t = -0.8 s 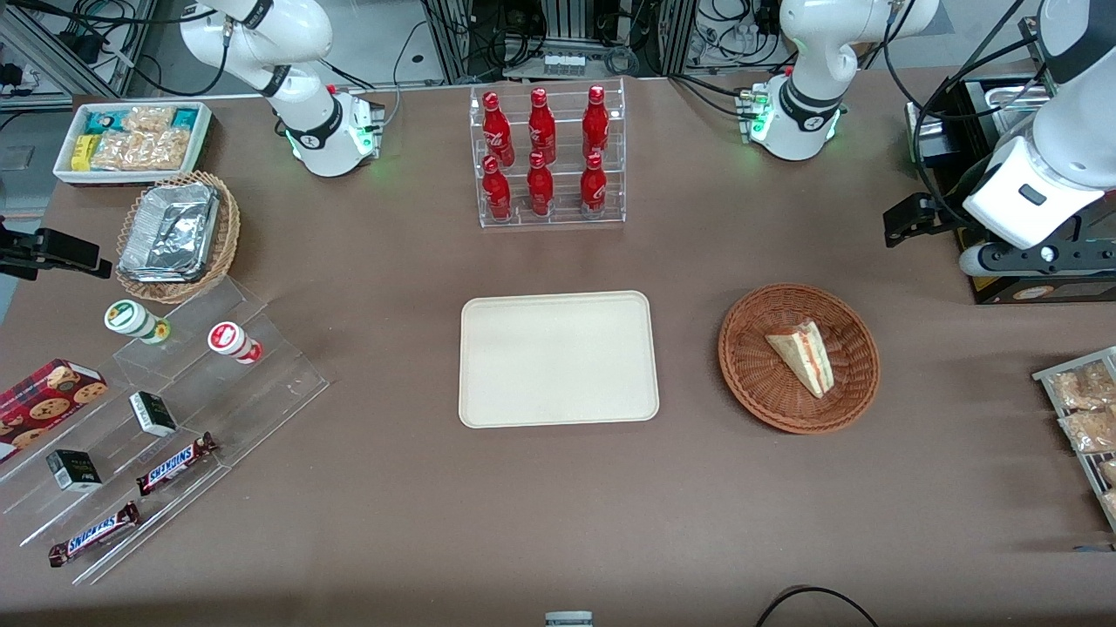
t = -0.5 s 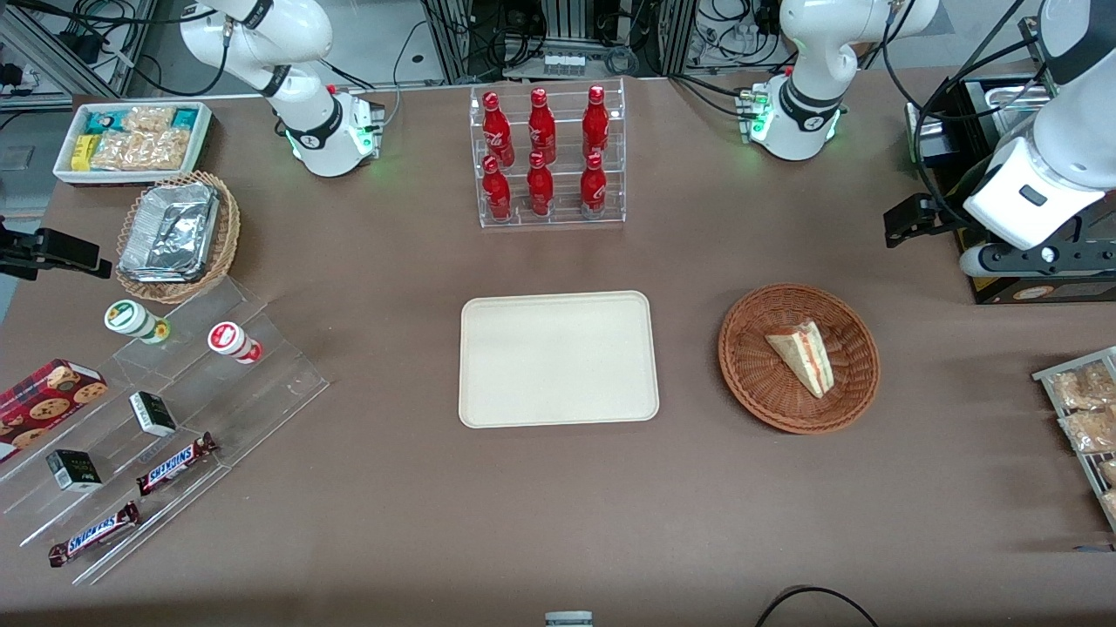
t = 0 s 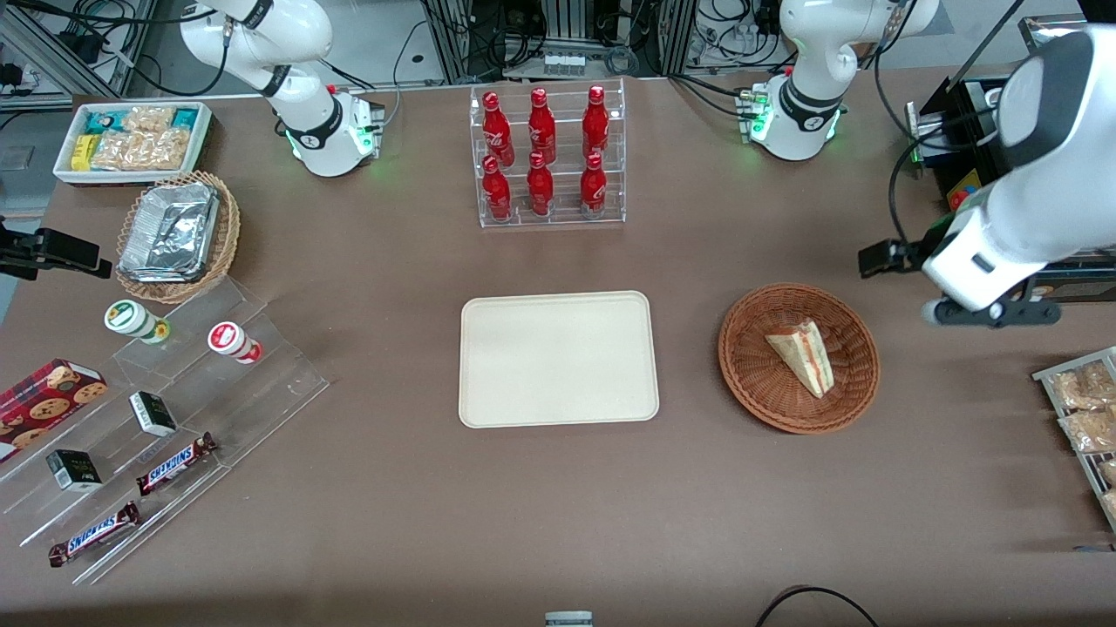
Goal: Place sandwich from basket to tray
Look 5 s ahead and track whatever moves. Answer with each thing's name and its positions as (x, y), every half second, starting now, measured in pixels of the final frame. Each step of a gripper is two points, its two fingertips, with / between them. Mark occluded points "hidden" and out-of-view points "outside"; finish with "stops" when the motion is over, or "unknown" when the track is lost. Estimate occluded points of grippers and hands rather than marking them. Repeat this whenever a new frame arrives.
triangular sandwich: (802, 357) (802, 357) (802, 357) (802, 357) (802, 357) (802, 357) (802, 357) (809, 360) (788, 362) (708, 361) (633, 360)
gripper: (865, 273)/(931, 272) (835, 321)/(895, 321) (813, 338)/(867, 338) (803, 340)/(848, 323) (797, 345)/(831, 316) (790, 353)/(821, 322) (785, 355)/(814, 326) (798, 348)/(810, 338) (801, 344)/(808, 339) (708, 345)/(716, 342) (611, 334)/(619, 332)

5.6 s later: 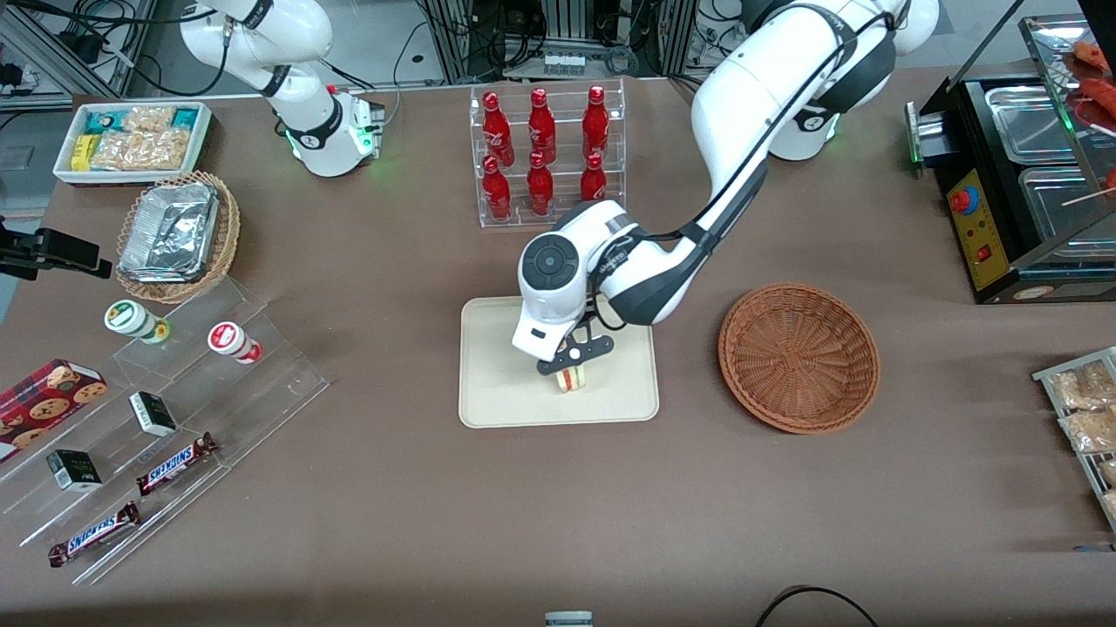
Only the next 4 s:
gripper: (558, 336)/(566, 333) (555, 340)/(563, 337) (546, 345)/(568, 337) (532, 349)/(580, 332) (597, 352)/(650, 338) (686, 356)/(743, 346) (773, 338)/(835, 334) (860, 268)/(927, 277) (942, 229)/(1014, 235)

